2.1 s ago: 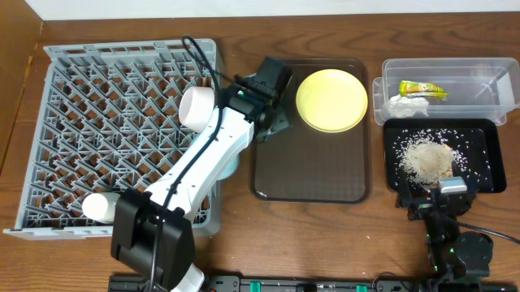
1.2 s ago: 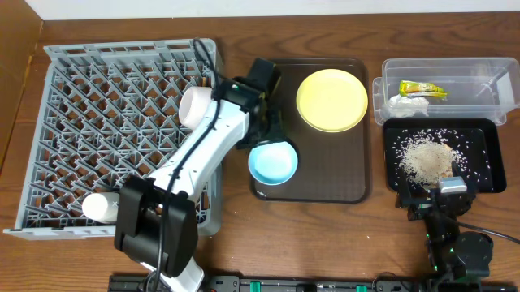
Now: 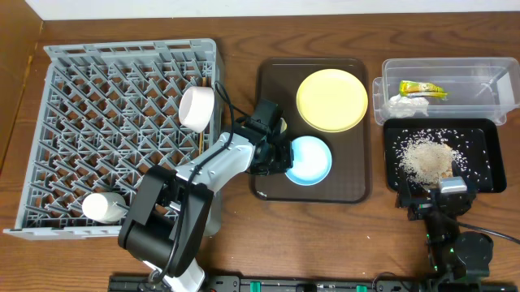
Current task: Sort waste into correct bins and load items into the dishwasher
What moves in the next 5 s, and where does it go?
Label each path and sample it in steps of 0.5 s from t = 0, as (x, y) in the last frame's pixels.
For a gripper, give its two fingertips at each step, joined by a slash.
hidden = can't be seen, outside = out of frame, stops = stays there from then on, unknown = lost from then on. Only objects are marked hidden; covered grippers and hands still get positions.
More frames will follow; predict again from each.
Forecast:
light blue bowl: (308, 161) (252, 134) (166, 146) (157, 147) (160, 147) (161, 147) (162, 147) (162, 149) (160, 150) (163, 148) (165, 147)
left gripper: (285, 159)/(293, 161) (233, 138)/(240, 142) (154, 148)/(157, 153) (142, 148)/(146, 153) (144, 145)/(147, 152) (145, 146)/(148, 152) (146, 147)/(149, 153) (146, 147)/(149, 153) (144, 147)/(148, 153) (145, 146)/(148, 151) (149, 143)/(152, 149)

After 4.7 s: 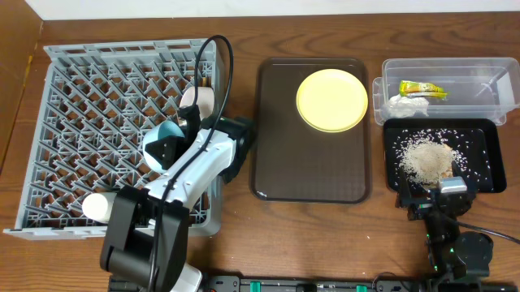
light blue bowl: (163, 147) (166, 147) (167, 149) (168, 150) (184, 151) (193, 152) (254, 157) (275, 159) stops
left gripper: (145, 145)/(149, 151) (150, 142)/(153, 148) (151, 141)/(154, 147) (152, 145)/(155, 151) (164, 155)/(168, 161) (195, 154)/(206, 160) (218, 155)/(232, 162) (248, 144)/(257, 162) (267, 137)/(273, 151) (272, 138)/(279, 144) (275, 140)/(281, 145)

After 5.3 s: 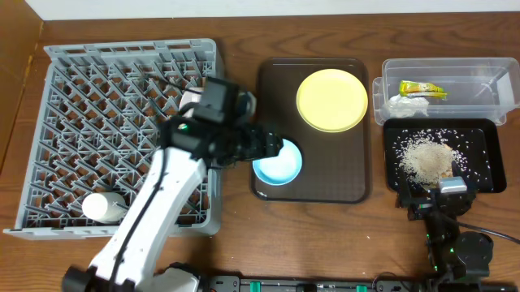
light blue bowl: (277, 161) (288, 160) (298, 158) (309, 156) (277, 131) (150, 154) hidden (149, 159) (155, 156) (157, 155) (158, 153)
left gripper: (276, 141)/(283, 146) (280, 145)/(287, 149) (284, 148)/(291, 151) (288, 152)/(295, 154) (252, 135)/(259, 140) (149, 140)/(157, 144) (136, 156)/(143, 160) (134, 164)/(139, 169) (137, 161)/(142, 167) (139, 158)/(143, 163) (141, 154)/(144, 160)

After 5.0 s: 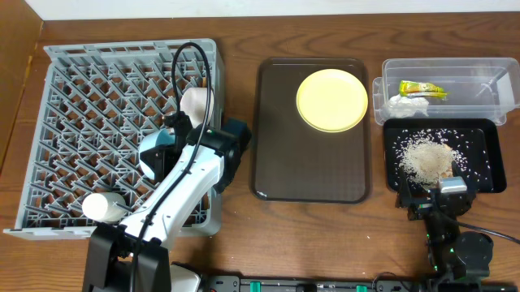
light blue bowl: (158, 153) (166, 152) (174, 150) (169, 153) (166, 159) (180, 165) (188, 171) (190, 172) stops
yellow plate: (331, 101) (331, 101) (331, 101) (331, 101) (331, 101) (331, 101) (331, 101) (331, 101) (331, 101) (332, 106) (333, 117)
left gripper: (141, 154)/(144, 160) (147, 149)/(150, 155) (155, 145)/(158, 151) (149, 147)/(153, 152) (149, 152)/(153, 158) (163, 158)/(169, 168) (166, 164)/(176, 183) (248, 135)/(256, 157) (302, 116)/(308, 137) (305, 114)/(311, 128) (301, 119)/(307, 126)

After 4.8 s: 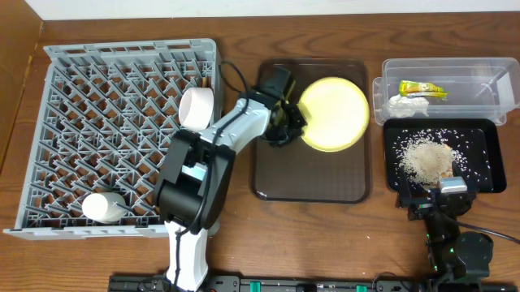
yellow plate: (332, 114) (333, 121) (339, 120) (328, 108) (218, 101) (118, 100) (113, 117) (121, 126) (141, 123) (149, 118) (149, 115)
left gripper: (300, 118)/(305, 124) (303, 121)/(310, 128) (307, 124)/(313, 132) (291, 118)/(298, 125) (190, 125)/(198, 130) (101, 134)/(110, 139) (104, 146)/(113, 150) (120, 149)/(129, 153) (147, 144)/(155, 150) (161, 135)/(180, 139) (167, 124)/(205, 125)

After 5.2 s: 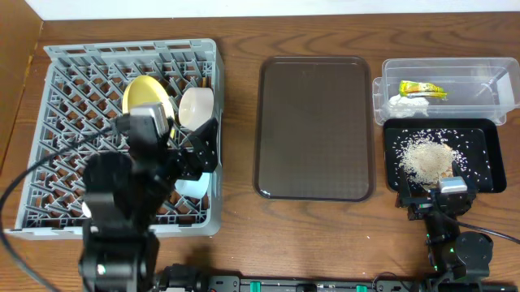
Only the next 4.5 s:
left gripper: (170, 120)/(214, 119) (173, 142)/(217, 147) (185, 161)/(225, 165) stops

